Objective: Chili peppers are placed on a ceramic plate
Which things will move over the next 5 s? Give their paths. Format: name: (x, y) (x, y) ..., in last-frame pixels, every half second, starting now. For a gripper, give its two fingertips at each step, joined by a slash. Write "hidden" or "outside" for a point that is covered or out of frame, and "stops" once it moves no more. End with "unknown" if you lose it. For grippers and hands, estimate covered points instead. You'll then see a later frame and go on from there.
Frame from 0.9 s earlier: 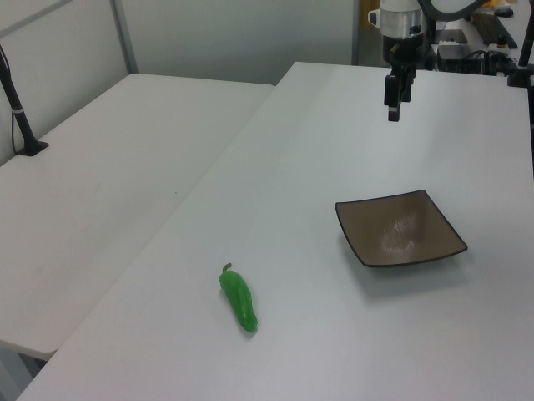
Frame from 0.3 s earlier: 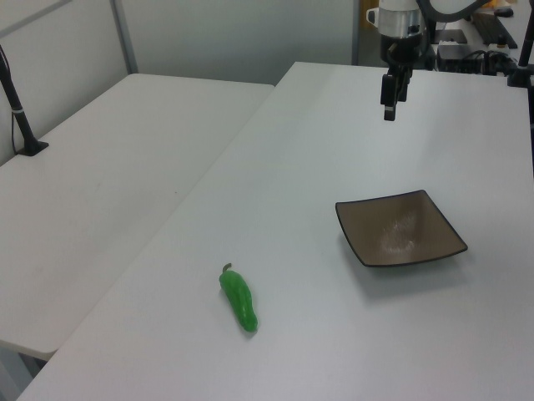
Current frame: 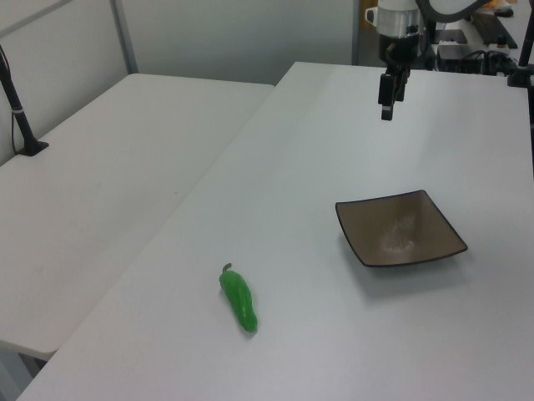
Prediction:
green chili pepper: (239, 299) (239, 299) (239, 299) (239, 299) (239, 299) (239, 299) (239, 299) (245, 298) (248, 297) (244, 288) (256, 266)
gripper: (400, 103)/(388, 121) (383, 116)/(366, 133) (349, 149)/(323, 160) (305, 187)/(269, 189) (283, 240)/(243, 240) (270, 270)/(229, 271) (269, 291)/(229, 292) (259, 296)/(231, 297) (252, 298)/(236, 298) (249, 290)/(233, 291) (257, 267)/(241, 268)

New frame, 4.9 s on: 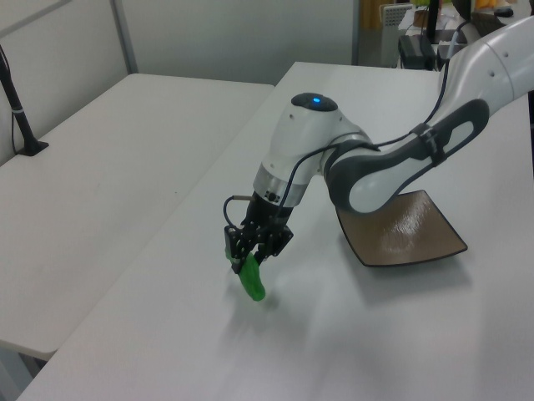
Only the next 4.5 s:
green chili pepper: (248, 272) (288, 242) (350, 223) (371, 218) (387, 221) (393, 230) stops
gripper: (251, 271)/(236, 272) (291, 244)/(277, 248) (349, 225)/(341, 232) (380, 216)/(375, 223) (388, 203)/(379, 219) (391, 184)/(379, 205) (397, 131)/(391, 152) (402, 91)/(391, 105) (403, 87)/(393, 101) (399, 96)/(392, 114)

